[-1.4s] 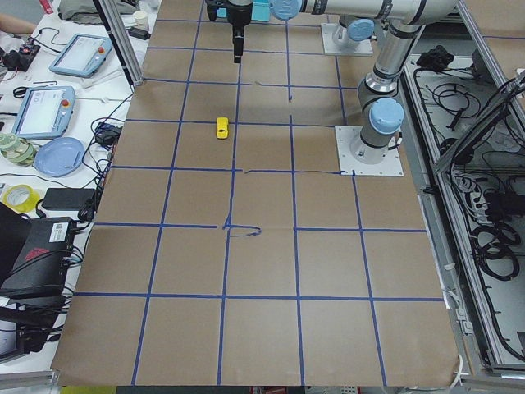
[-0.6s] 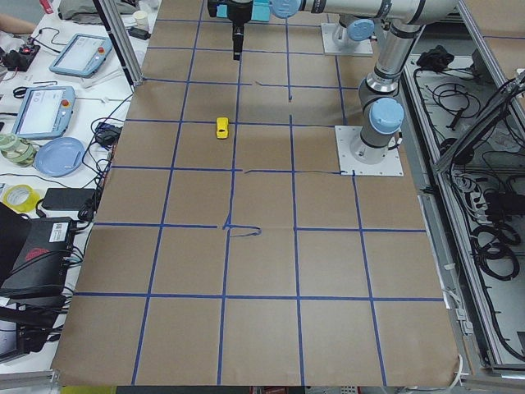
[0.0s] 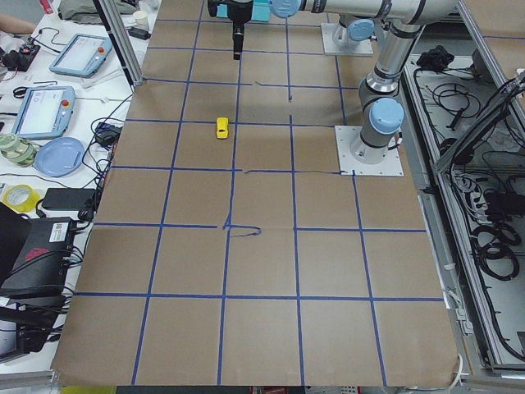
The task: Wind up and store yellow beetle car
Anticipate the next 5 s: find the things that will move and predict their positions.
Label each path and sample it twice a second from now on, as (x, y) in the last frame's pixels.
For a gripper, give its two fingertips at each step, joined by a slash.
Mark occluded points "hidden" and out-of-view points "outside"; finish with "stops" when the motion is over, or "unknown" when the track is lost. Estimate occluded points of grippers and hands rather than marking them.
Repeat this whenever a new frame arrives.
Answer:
robot's left gripper: (237, 60)/(237, 43) (235, 60)/(234, 44) (234, 60)/(234, 44) (235, 60)/(235, 44) (233, 61)/(238, 44) (228, 76)/(242, 62) (217, 94)/(237, 89) (211, 106)/(231, 107) (213, 115)/(232, 116) (210, 120)/(229, 120) (213, 124)/(232, 123)

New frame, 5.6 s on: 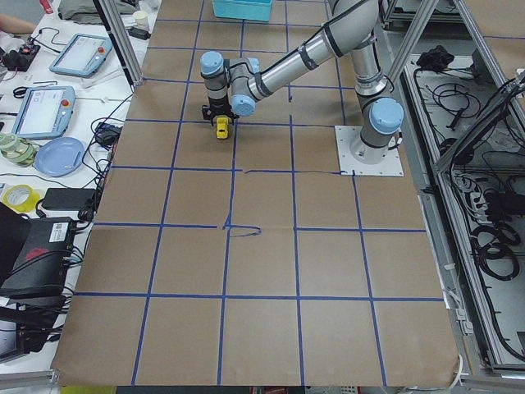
yellow beetle toy car: (222, 127) (223, 127) (223, 128) (223, 131) (223, 136) (222, 141) (221, 147) (221, 152) (222, 135) (224, 107) (226, 76)
robot's left gripper: (215, 125)/(233, 124) (218, 126)/(232, 125) (220, 127)/(230, 127) (220, 129)/(230, 129) (220, 134)/(229, 134) (219, 139)/(228, 139) (218, 146)/(228, 146) (217, 152)/(227, 152) (217, 155)/(227, 155) (211, 153)/(232, 153) (210, 151)/(231, 151)

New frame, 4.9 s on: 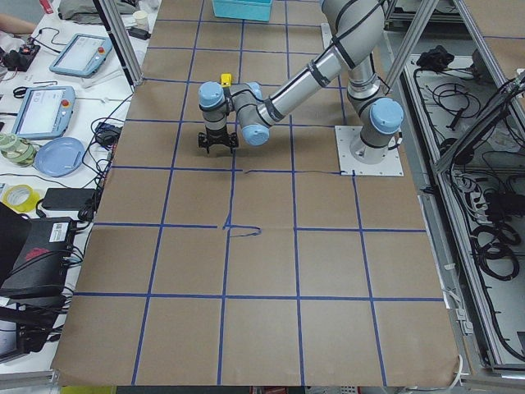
yellow beetle toy car: (226, 82) (227, 33) hidden hidden hidden hidden (226, 25) (226, 25) (226, 25) hidden hidden
robot's left gripper: (210, 152)/(231, 152) (209, 146)/(230, 146) (210, 126)/(232, 123) (215, 101)/(235, 92) (227, 82)/(241, 69) (236, 71)/(244, 57) stops
robot's right gripper: outside outside outside outside outside (239, 6)/(224, 3) (234, 11)/(218, 10) (233, 20)/(217, 20) (235, 23)/(220, 24) (233, 23)/(224, 23) (232, 19)/(224, 19)

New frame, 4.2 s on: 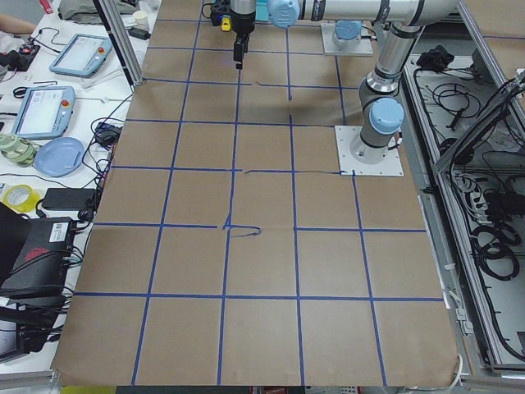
robot's right gripper: (235, 23)/(222, 23) (232, 23)/(224, 23) (232, 16)/(224, 15) (234, 5)/(226, 5) outside outside (249, 0)/(241, 1) (252, 0)/(240, 1) outside outside outside

